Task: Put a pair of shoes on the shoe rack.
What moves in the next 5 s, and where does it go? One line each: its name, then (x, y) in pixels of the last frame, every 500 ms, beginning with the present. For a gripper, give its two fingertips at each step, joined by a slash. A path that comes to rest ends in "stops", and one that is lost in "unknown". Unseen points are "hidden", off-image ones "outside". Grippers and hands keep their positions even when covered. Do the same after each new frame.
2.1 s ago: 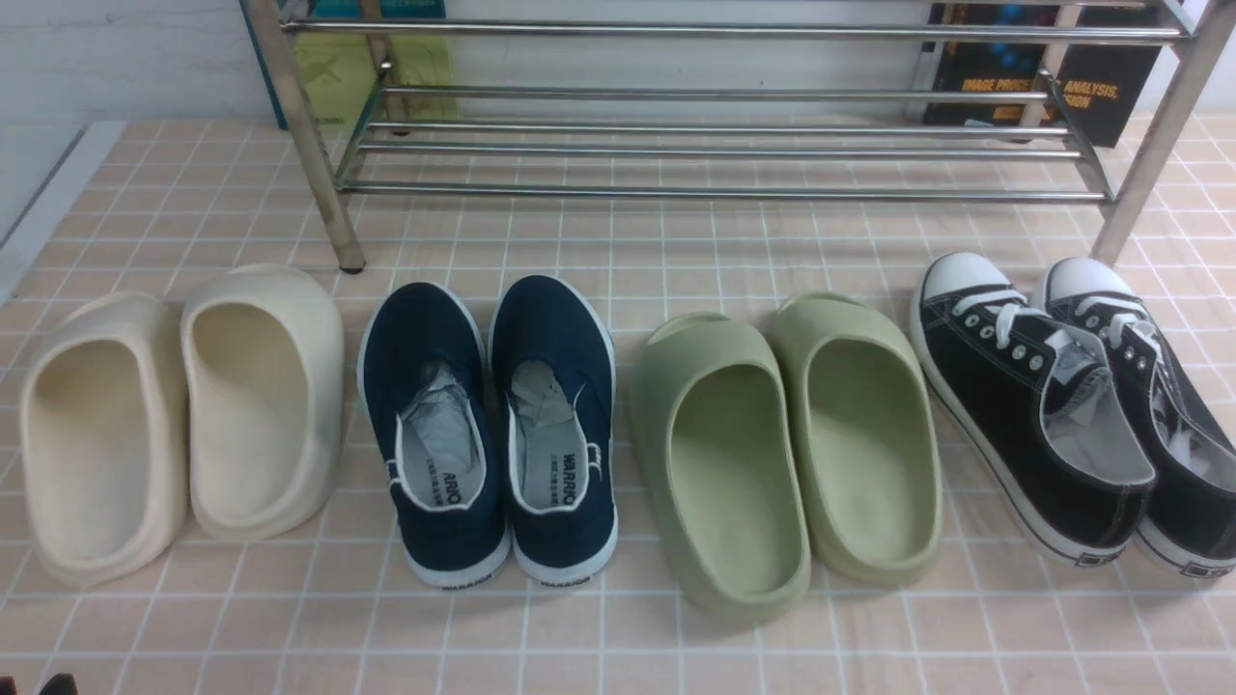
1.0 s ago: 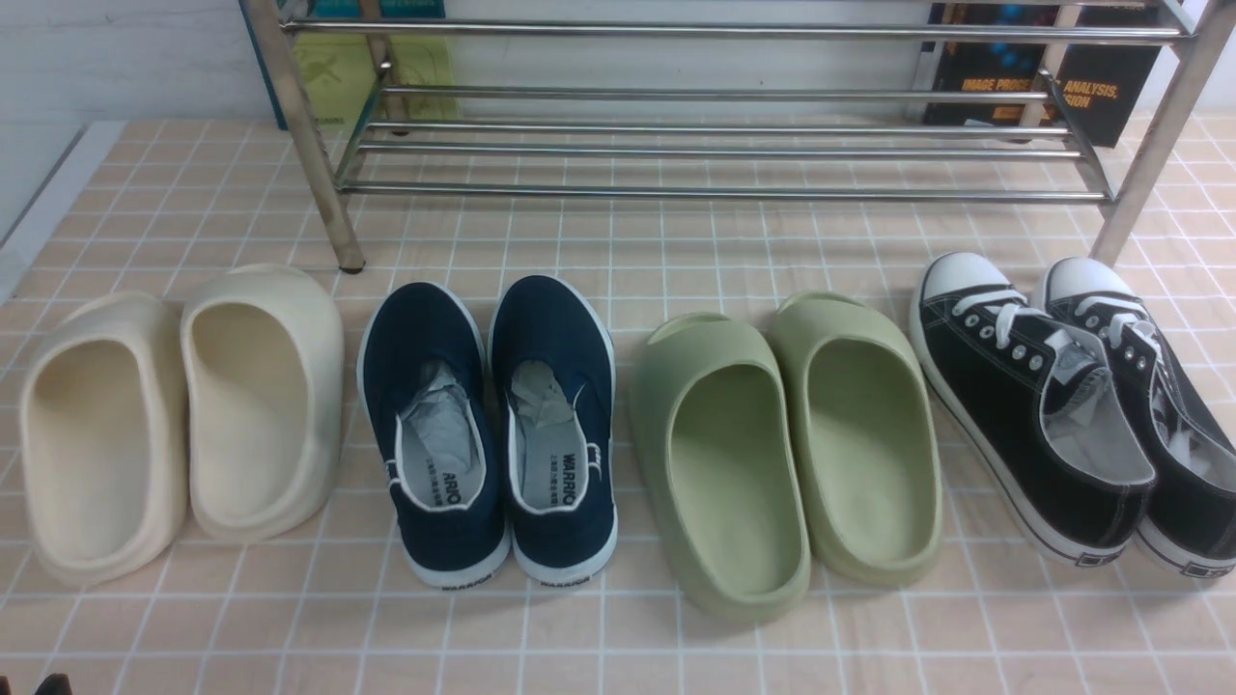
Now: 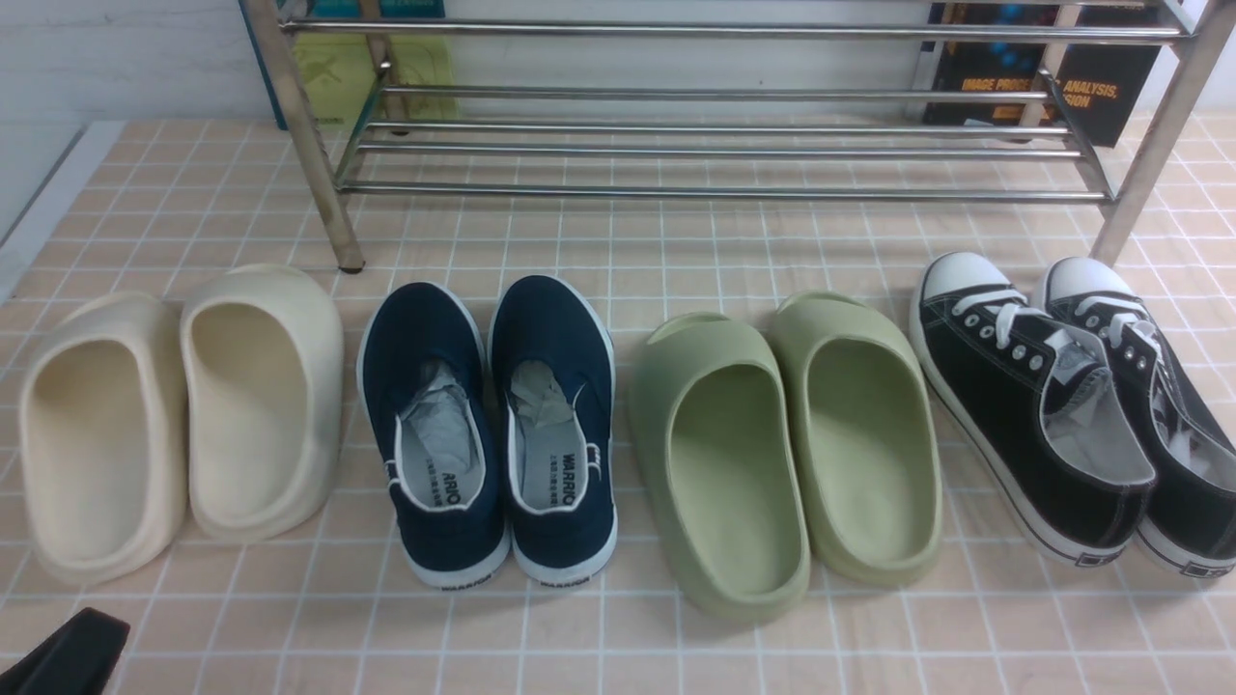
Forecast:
navy slip-on shoe: (435, 432) (435, 432) (435, 432) (435, 432) (440, 341) (446, 250) (452, 158) (475, 134) (475, 147) (477, 142) (479, 132)
robot's left gripper: (74, 650)/(84, 622) outside (139, 419)/(181, 422) (370, 469)/(465, 460) (417, 478)/(425, 477) (431, 249)/(437, 249) (459, 168)/(464, 167) (474, 126)/(498, 121) (374, 80)/(415, 82) (479, 226)/(480, 226) (489, 166)/(490, 166)

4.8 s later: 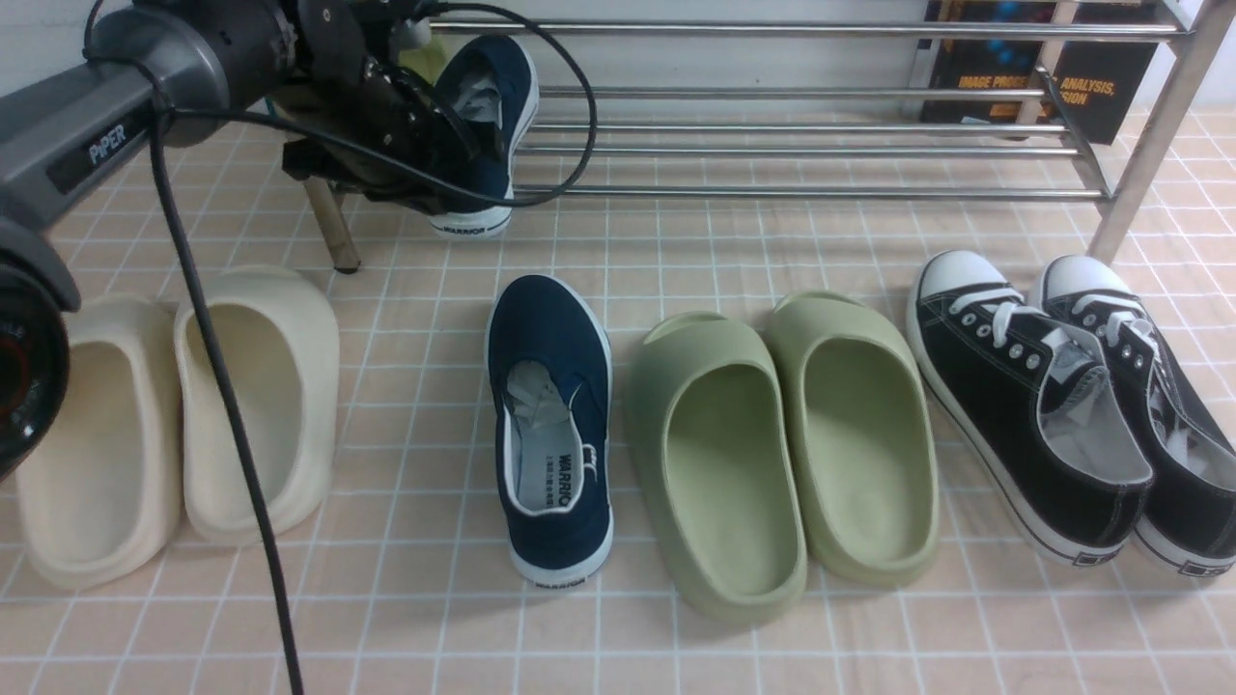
navy slip-on shoe: (554, 429) (554, 429) (554, 429) (554, 429) (554, 429) (554, 421) (580, 304) (606, 188) (589, 145) (570, 143) (577, 135)
robot's left gripper: (495, 191)/(496, 191) (485, 161)/(486, 161) (389, 74)/(393, 75) (432, 410)/(437, 411) (513, 462)/(586, 471) (558, 504)/(572, 505) (553, 257)/(559, 257) (585, 183)/(590, 183) (605, 117)/(616, 116) (531, 73)/(589, 71) (560, 227)/(560, 227)

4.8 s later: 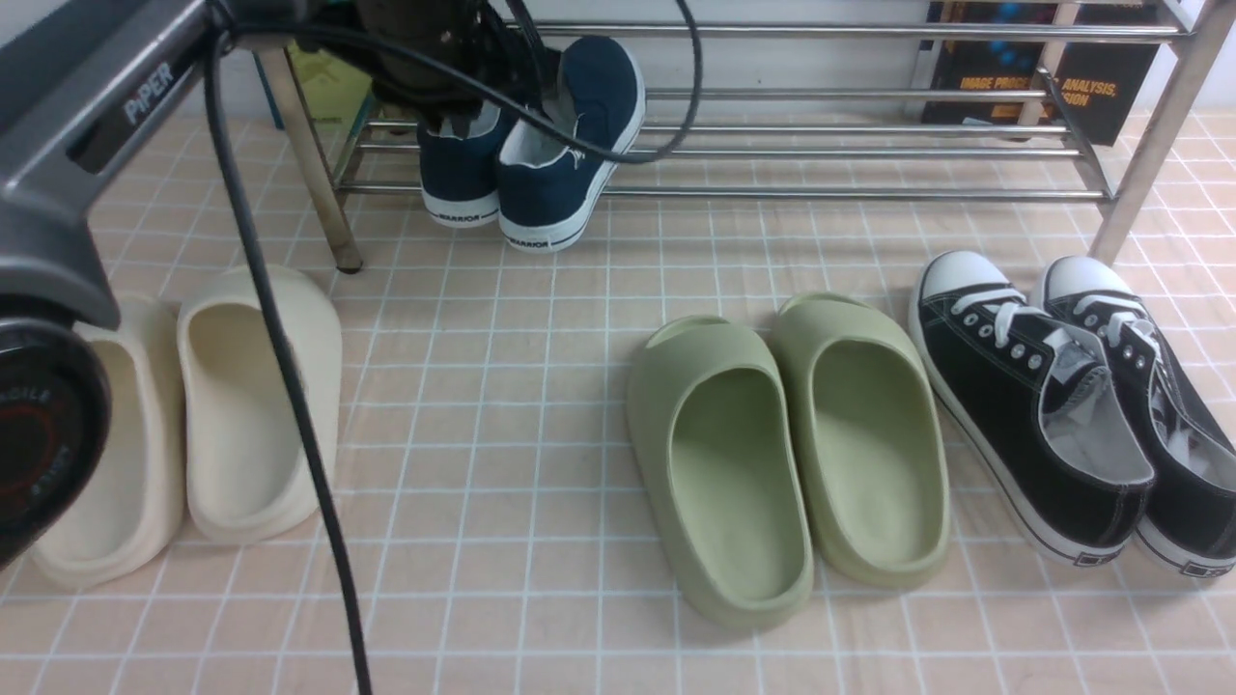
navy slip-on shoe: (570, 143) (585, 126) stops
robot's left gripper: (512, 113)/(531, 116) (590, 238)/(591, 238) (594, 163)/(595, 163) outside outside outside outside outside (19, 657)/(24, 657) (27, 693)/(31, 692) (29, 693)/(37, 693)

